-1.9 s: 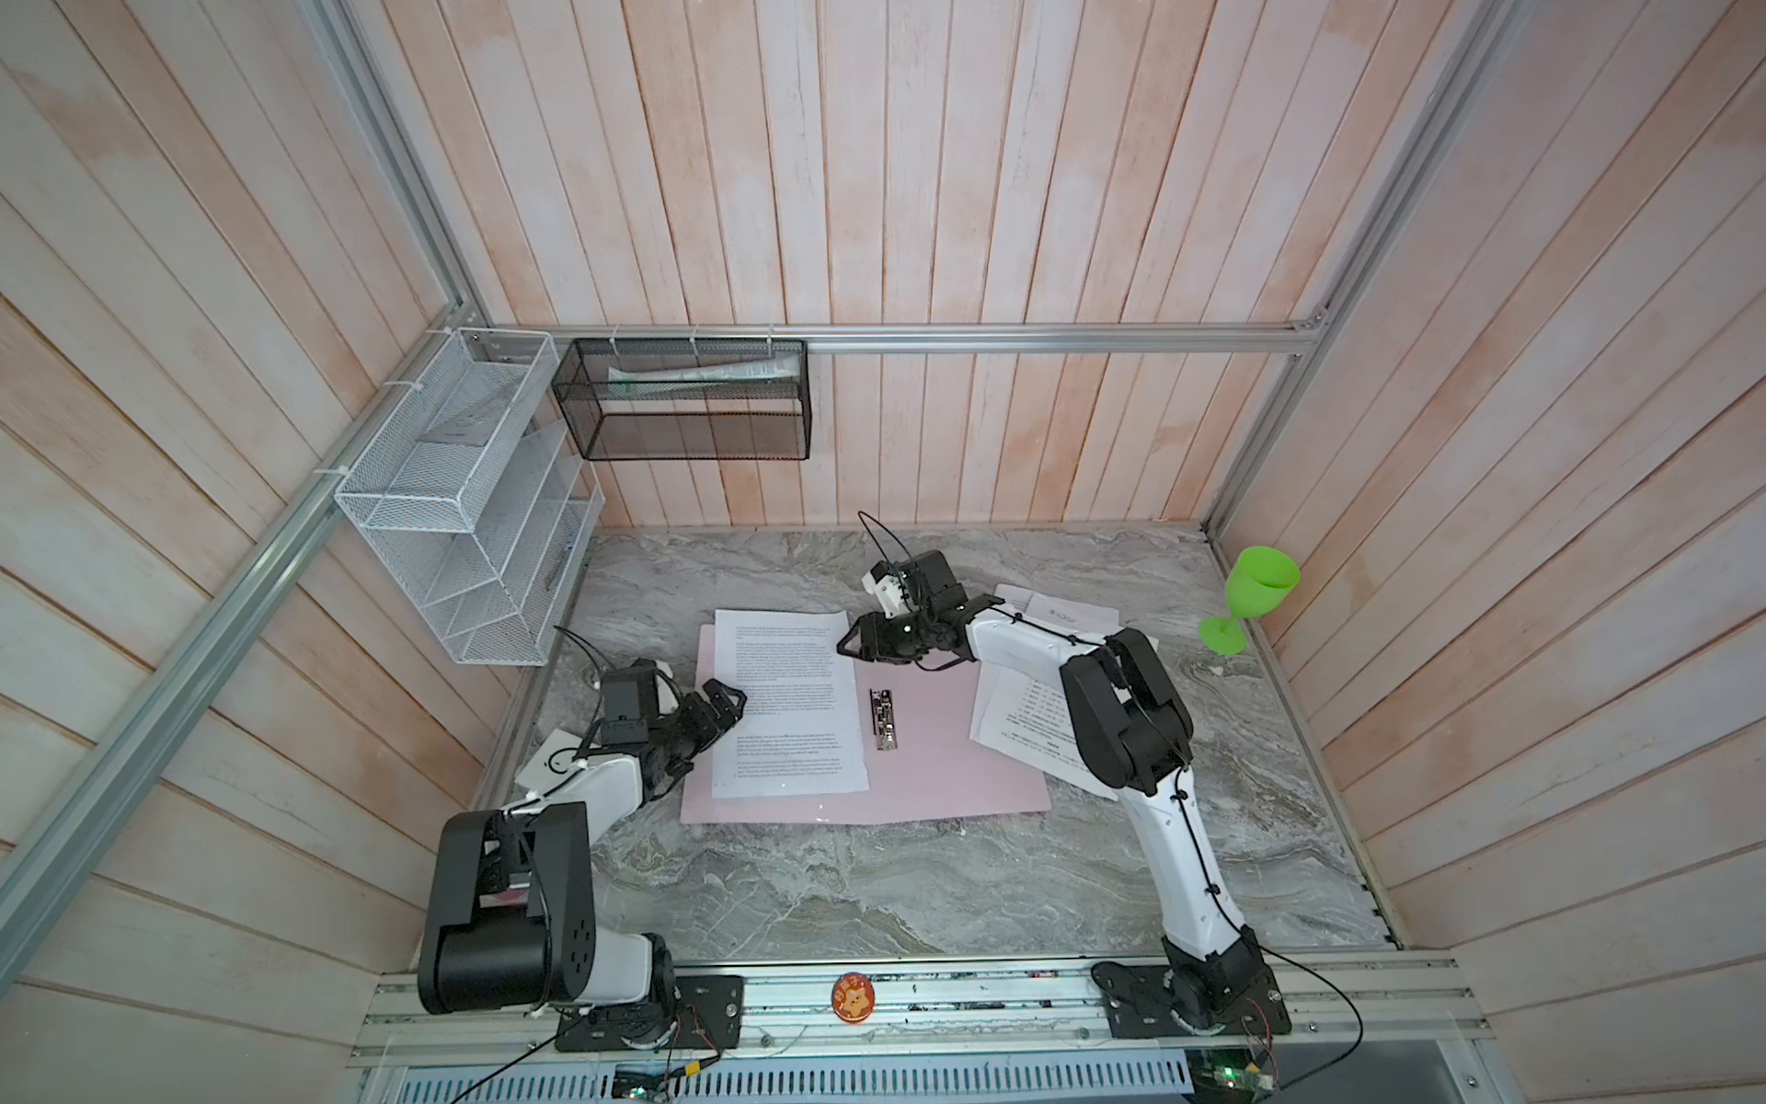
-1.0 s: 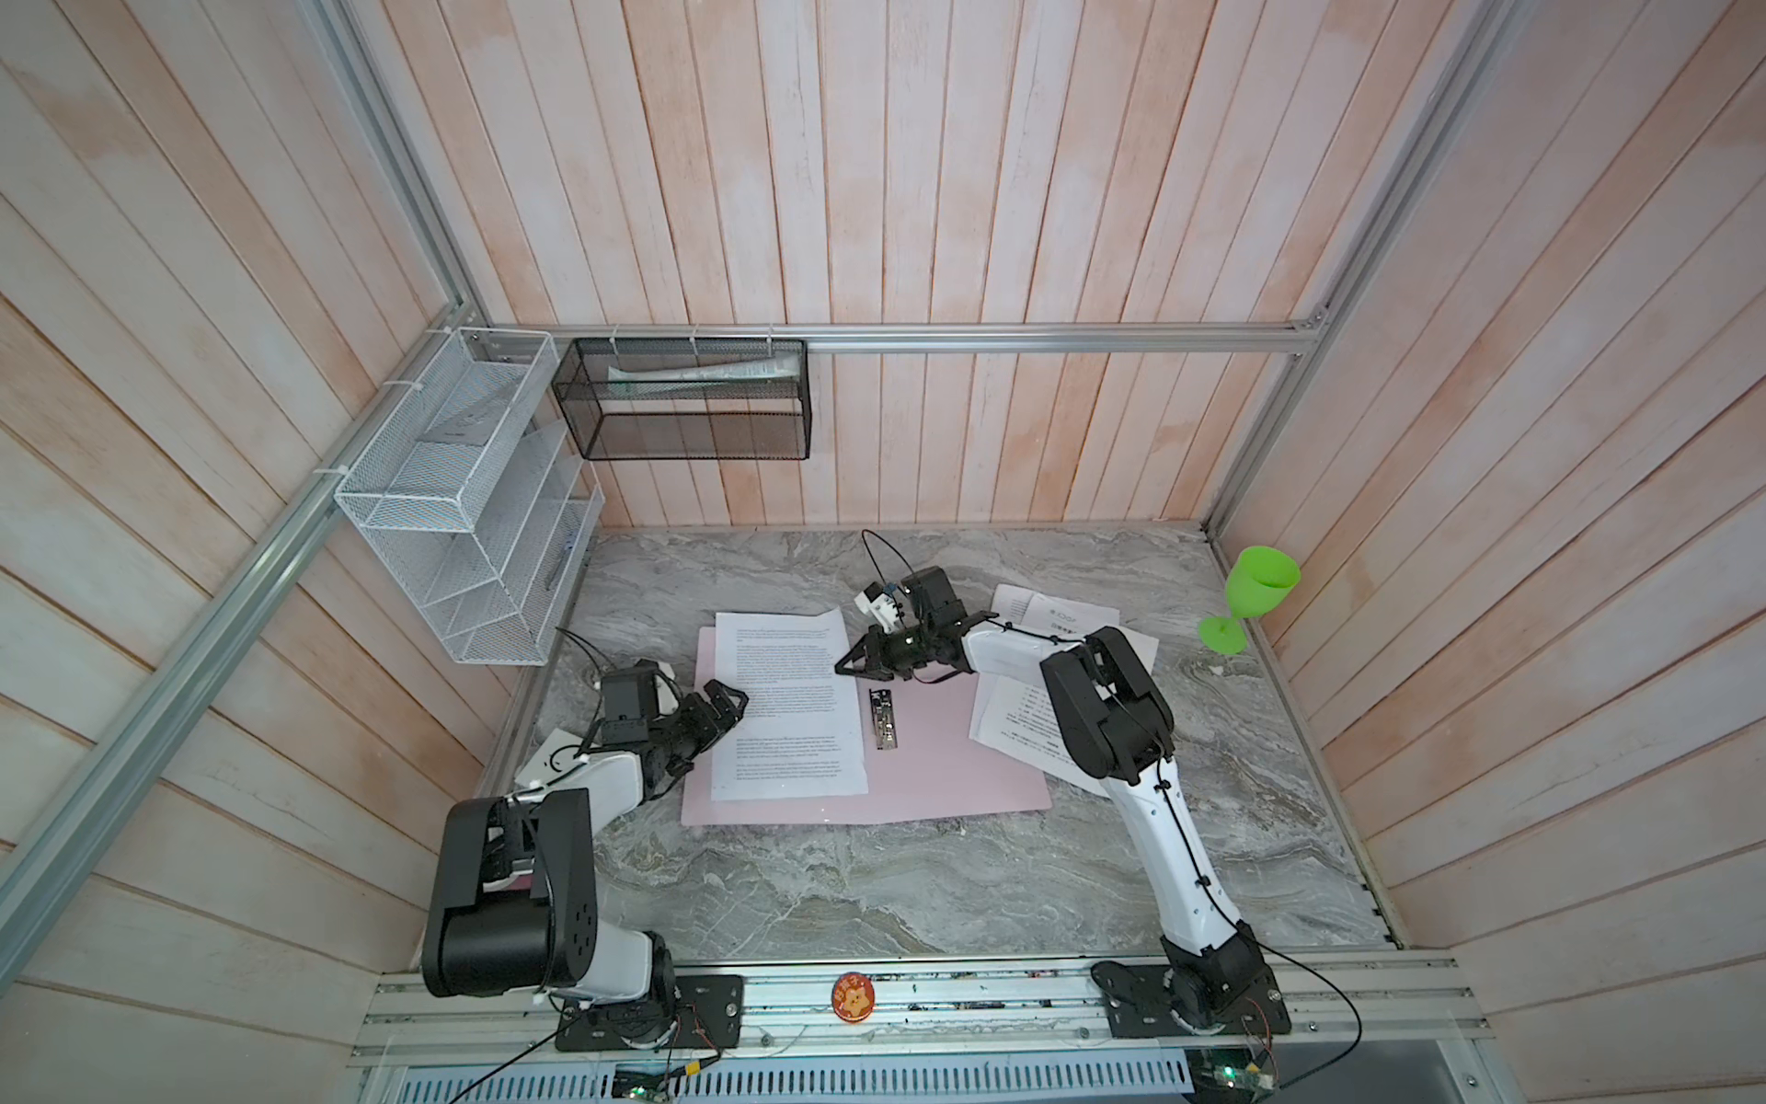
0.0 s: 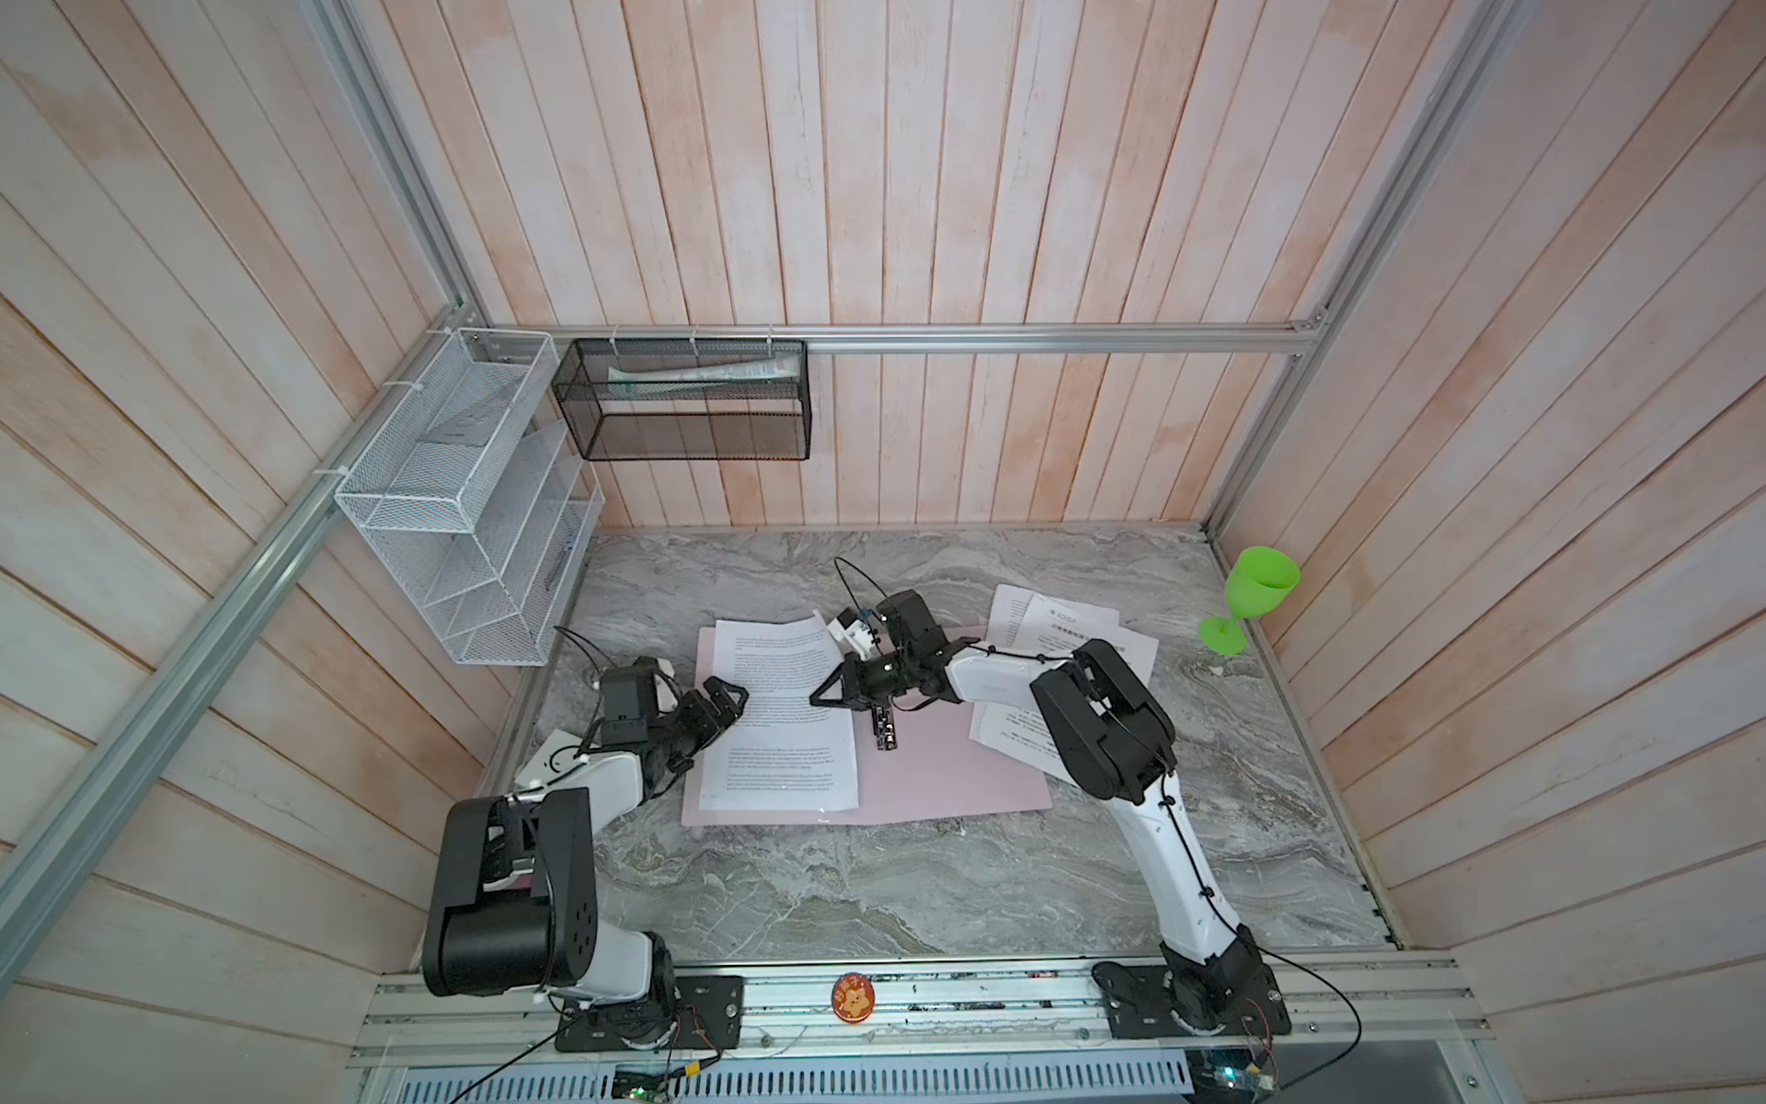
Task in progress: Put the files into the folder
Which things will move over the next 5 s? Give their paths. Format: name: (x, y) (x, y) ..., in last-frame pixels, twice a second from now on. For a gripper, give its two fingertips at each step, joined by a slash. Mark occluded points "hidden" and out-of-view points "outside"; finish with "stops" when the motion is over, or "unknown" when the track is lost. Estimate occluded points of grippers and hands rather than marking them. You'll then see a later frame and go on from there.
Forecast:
robot's left gripper: (707, 731)/(745, 694) (709, 730)/(747, 692) (711, 728)/(748, 691) (713, 728)/(749, 691) (702, 721)/(741, 688) (717, 729)/(745, 706) (736, 725)/(740, 722) (731, 702)/(732, 702) stops
robot's right gripper: (809, 701)/(809, 701) (795, 715)/(796, 715) (785, 717)/(785, 717) (776, 708)/(802, 715) (836, 716)/(861, 723) (880, 723)/(897, 731) (877, 719)/(889, 725) (896, 710)/(904, 713) (903, 718)/(906, 719) (901, 728)/(905, 728) (897, 734)/(897, 734)

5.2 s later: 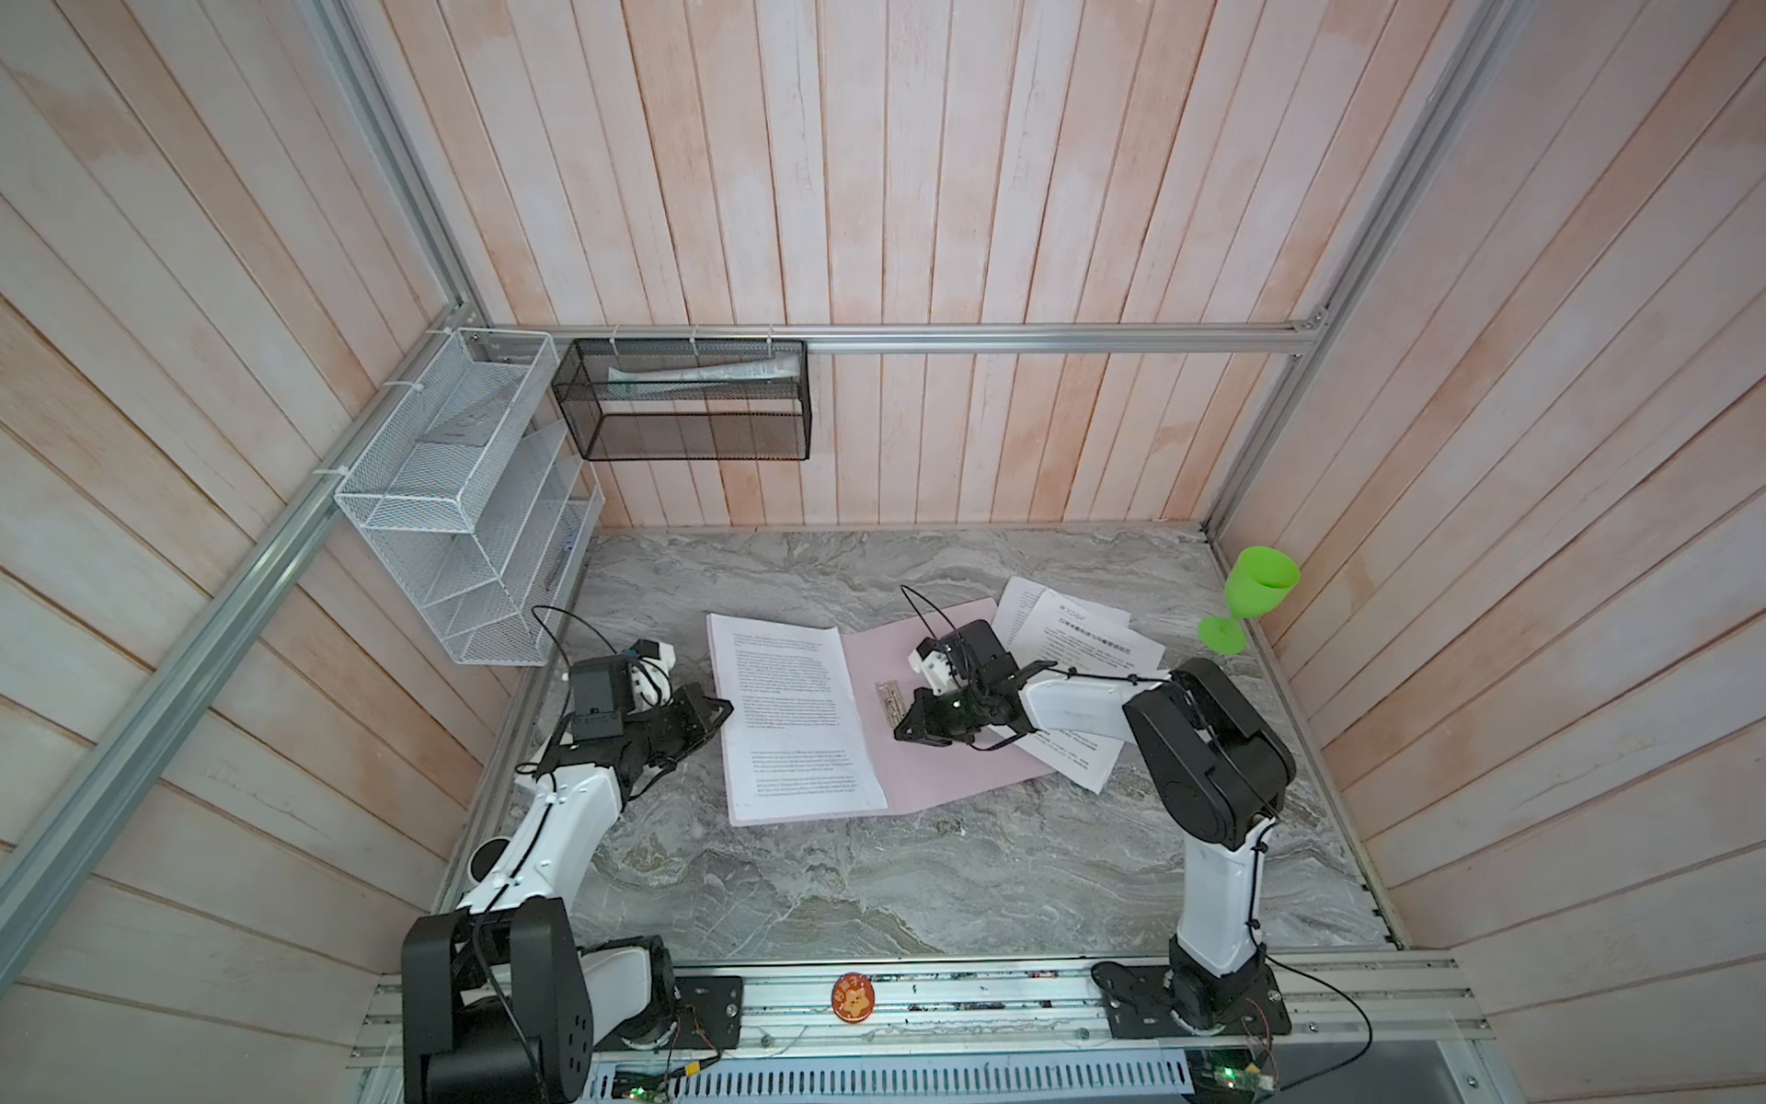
pink folder: (878, 712) (883, 717) (888, 722) (892, 723) (894, 723) (895, 732) (896, 745) (887, 743) stops
white sheet with bold title and list: (1073, 690) (1077, 691) (1081, 693) (1104, 700) (1122, 706) stops
off-white sheet with paragraphs: (1049, 668) (1052, 668) (1056, 668) (1086, 679) (1103, 686) stops
robot's right gripper: (896, 734)/(896, 734) (905, 736)/(905, 736) (902, 729)/(902, 729) (867, 656)/(874, 666) (913, 659)/(914, 659) (932, 738)/(932, 738) (887, 718)/(887, 718) (980, 650)/(989, 657) (1159, 686)/(1183, 713) (1208, 692)/(1225, 719) (1188, 683)/(1196, 704)

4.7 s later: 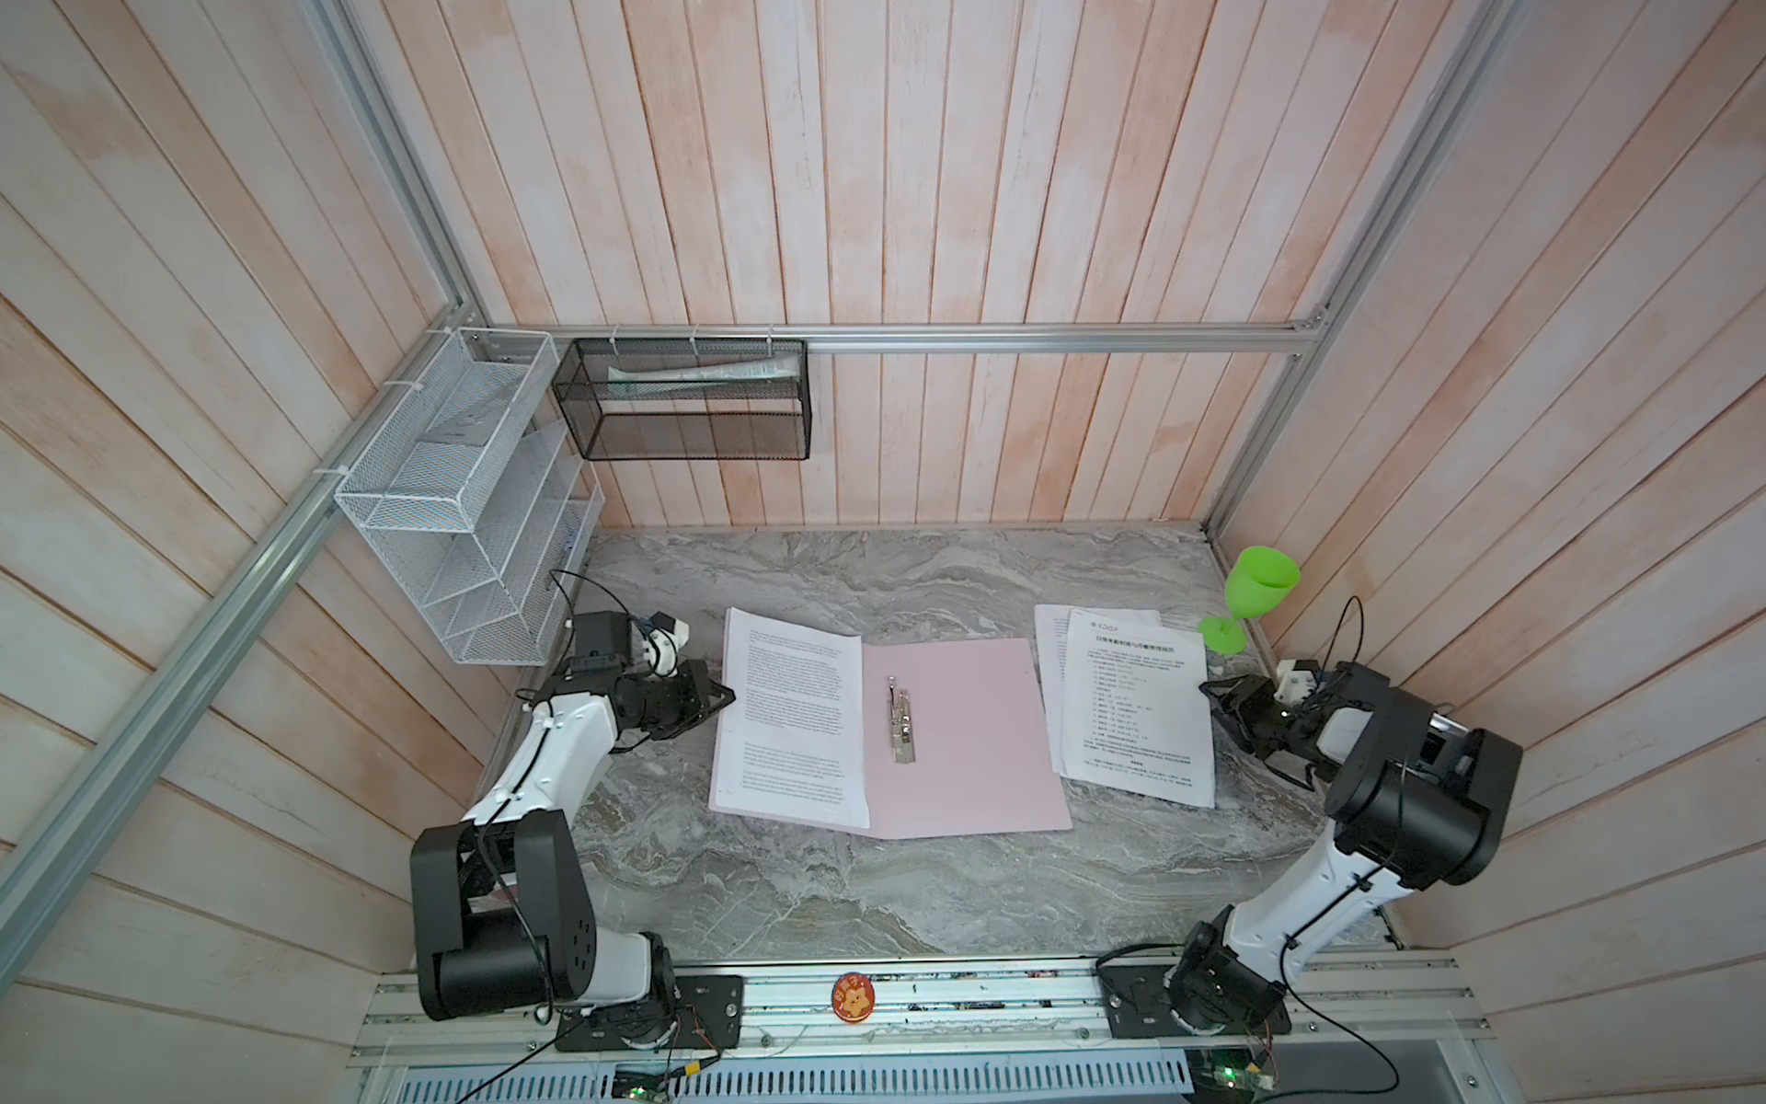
white sheet with bold title and list: (1137, 709) (1115, 698) (1090, 693) (1074, 694) (1039, 697) (1005, 700) (988, 698) (983, 693) (989, 682) (976, 719) (977, 751)
robot's right gripper: (1202, 687)/(1213, 711) (1172, 684)/(1178, 700) (1156, 692)/(1157, 692) (1181, 652)/(1181, 653) (1064, 634)/(1064, 634) (1056, 670)/(1056, 670) (1037, 675)/(1042, 684) (1010, 675)/(1011, 676) (1014, 645)/(1014, 646) (1008, 706)/(1008, 706) (1013, 750)/(1013, 750)

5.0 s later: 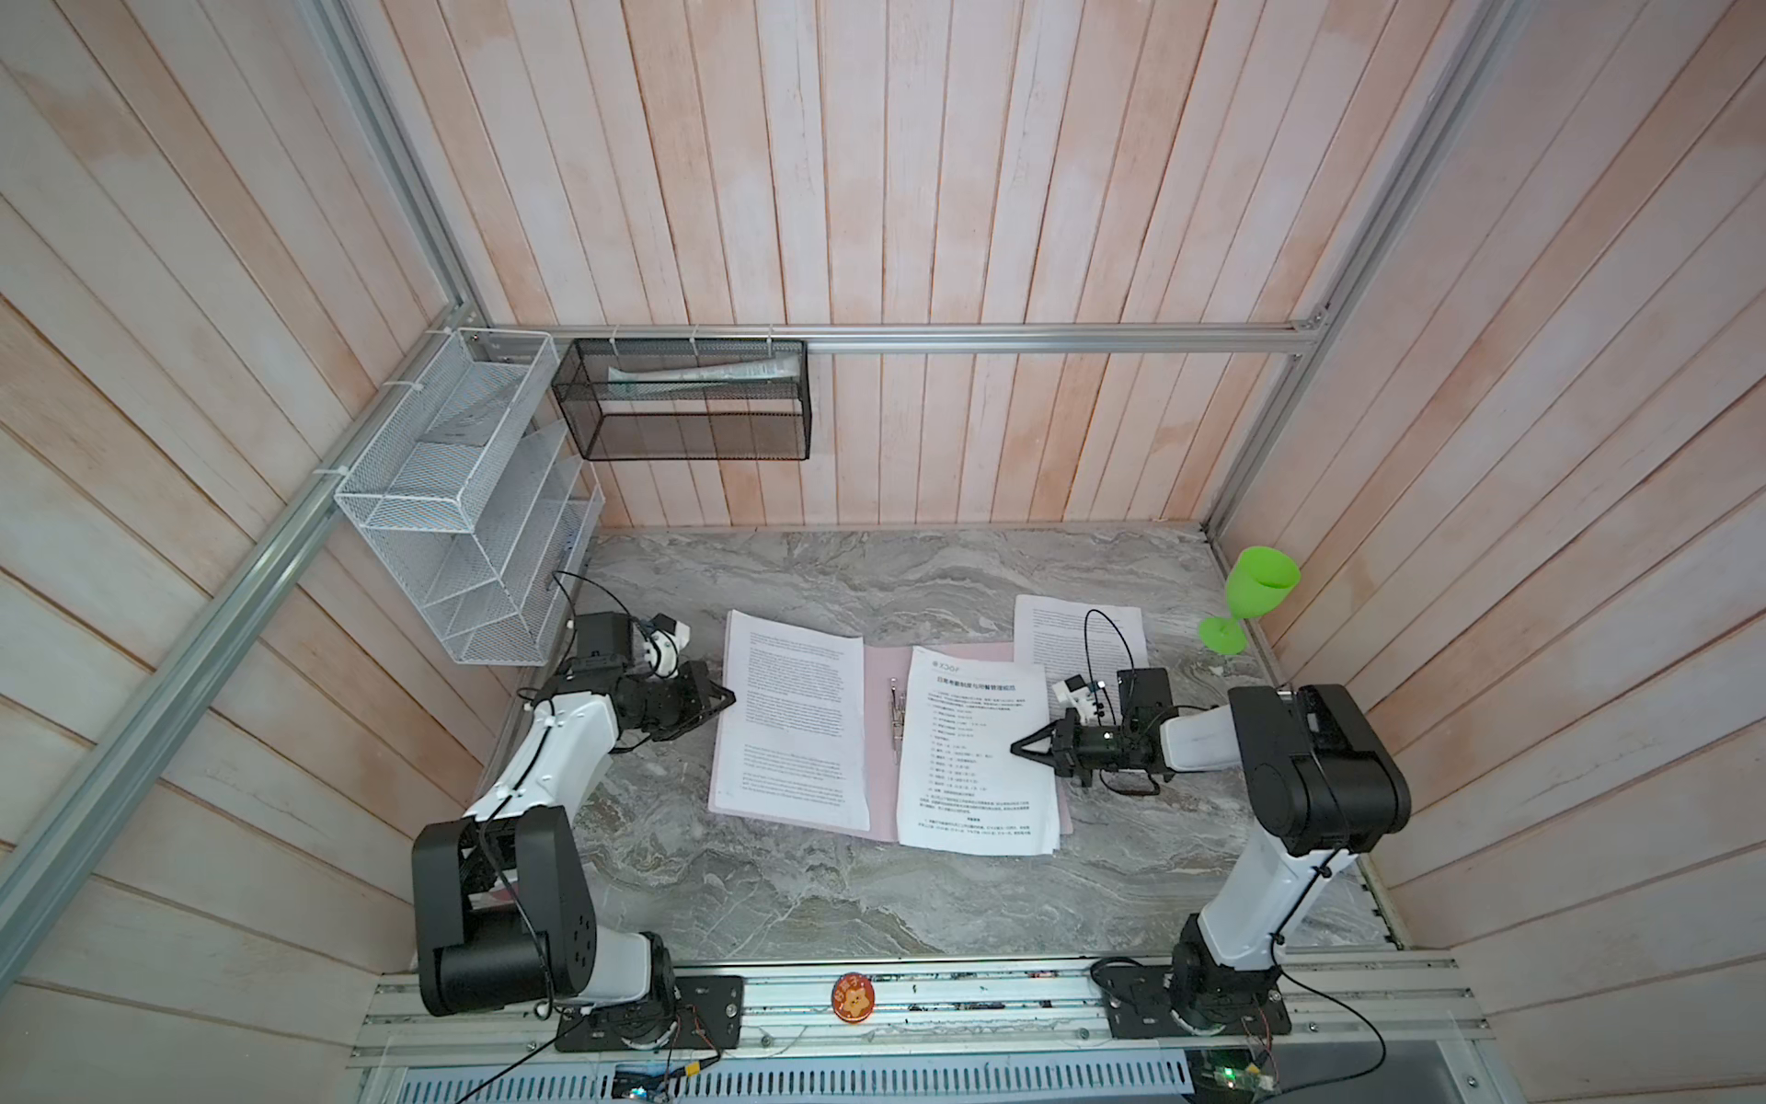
robot's right gripper: (1013, 749)/(1013, 749) (1022, 752)/(1022, 752) (1020, 735)/(1020, 735) (1009, 724)/(1010, 724) (1016, 720)/(1016, 721) (1009, 719)/(1009, 719) (1001, 709)/(1032, 722) (1072, 668)/(1111, 682) (1158, 652)/(1185, 673) (1168, 674)/(1184, 695) (1155, 686)/(1169, 707)

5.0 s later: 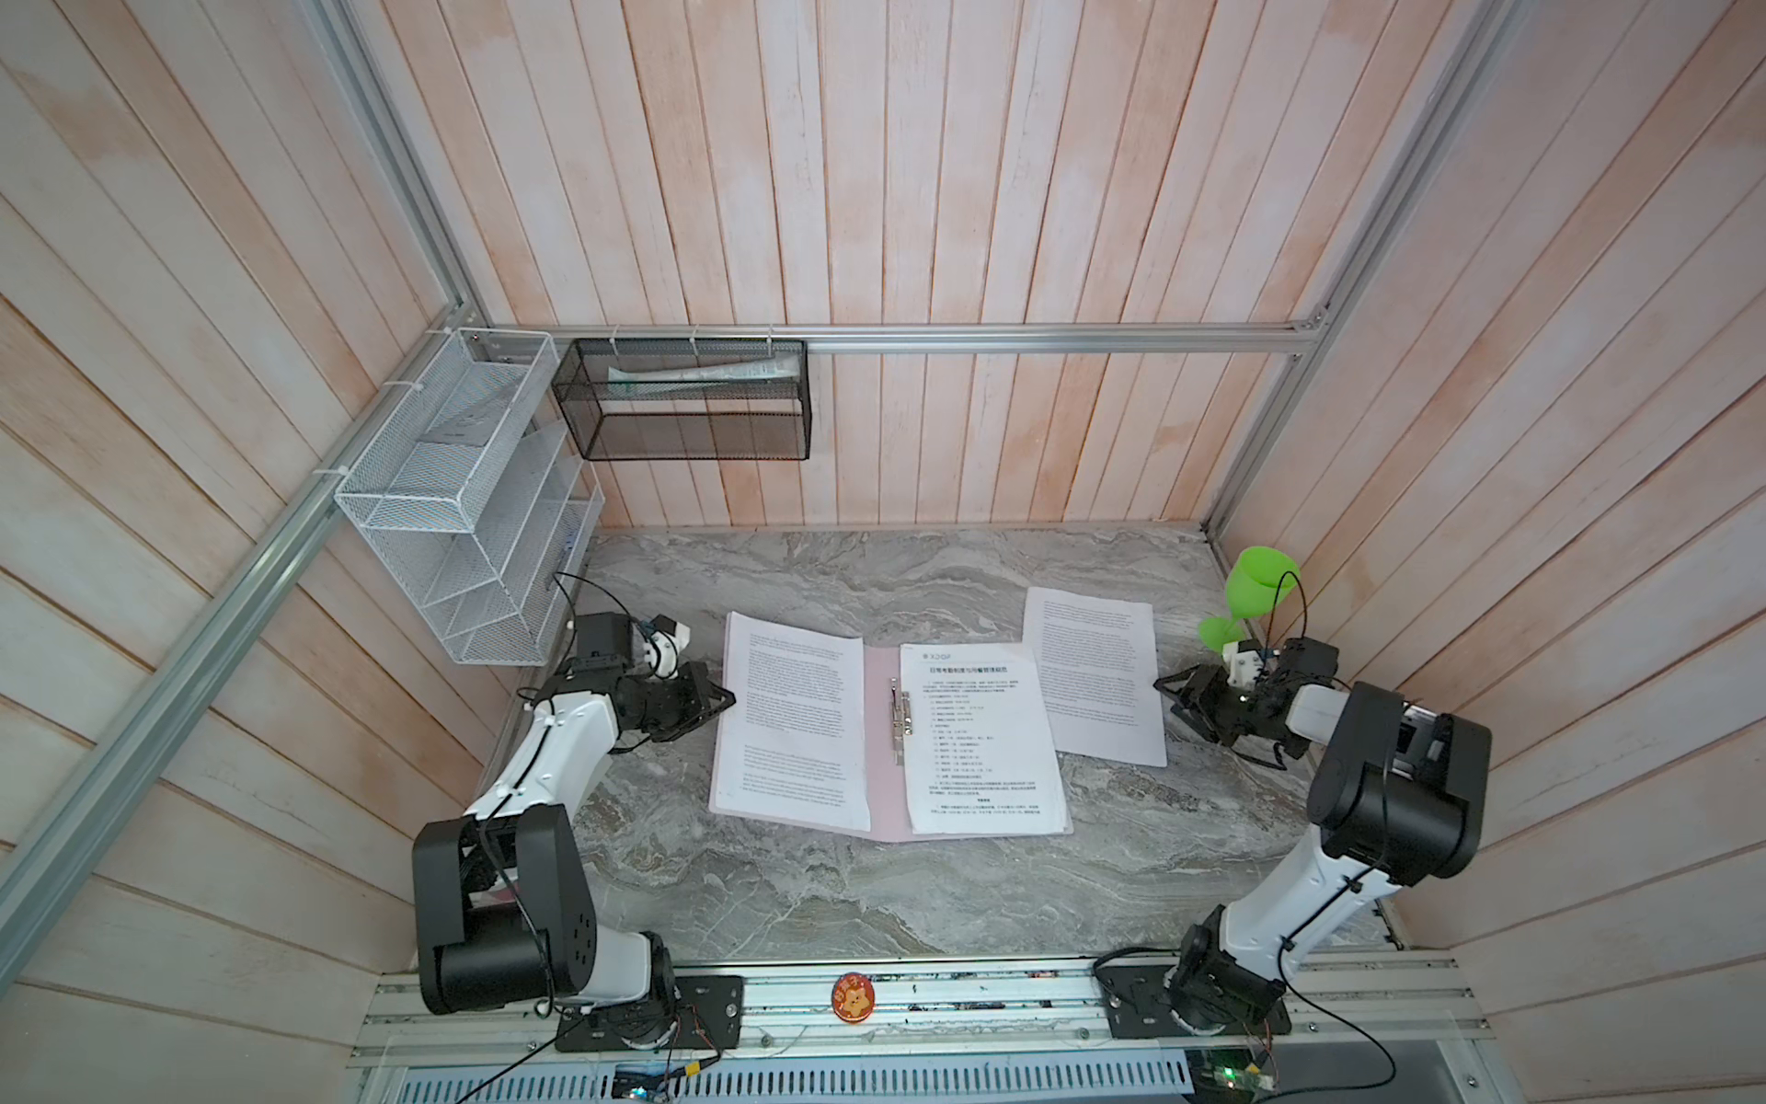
off-white sheet with paragraphs: (1093, 673) (1076, 667) (1049, 661) (1033, 655) (1034, 652) (1035, 654) (1034, 654) (1033, 650) (1047, 627) (1085, 574) (1043, 631)
robot's right gripper: (1156, 684)/(1170, 705) (1132, 680)/(1141, 696) (1099, 680)/(1103, 688) (1093, 678)/(1093, 679) (1097, 644)/(1097, 644) (1149, 662)/(1151, 668) (1111, 710)/(1118, 731) (1070, 697)/(1070, 697) (1081, 659)/(1081, 659) (1113, 561)/(1113, 561) (1091, 586)/(1091, 586)

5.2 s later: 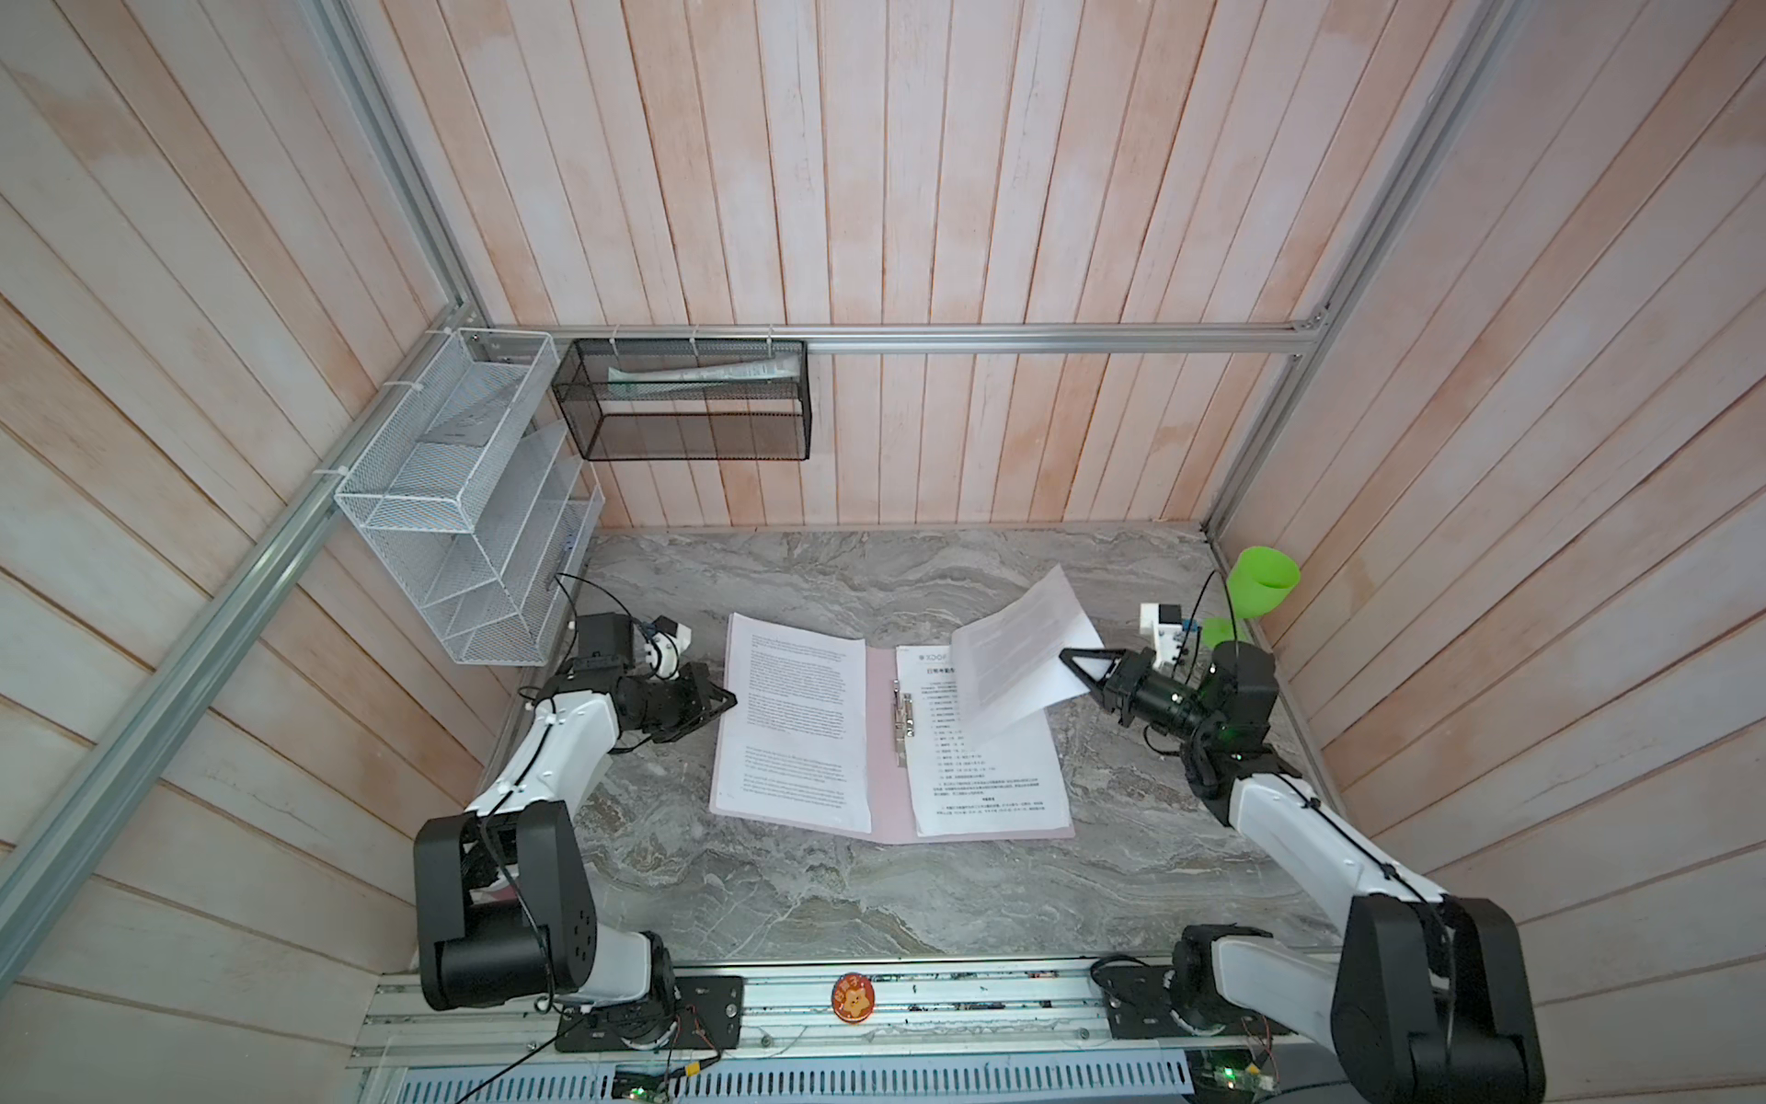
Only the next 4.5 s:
off-white sheet with paragraphs: (1027, 654) (1013, 720) (1004, 729) (998, 732) stops
robot's right gripper: (1064, 652)/(1064, 652) (1059, 752)/(1059, 752) (1051, 771)/(1051, 772) (1033, 766)/(1033, 766) (1029, 785)/(1029, 785) (1051, 747)/(1091, 765) (1049, 701)/(1082, 715) (1028, 687)/(1063, 701) (1014, 680)/(1046, 691) (1005, 682)/(1040, 694)

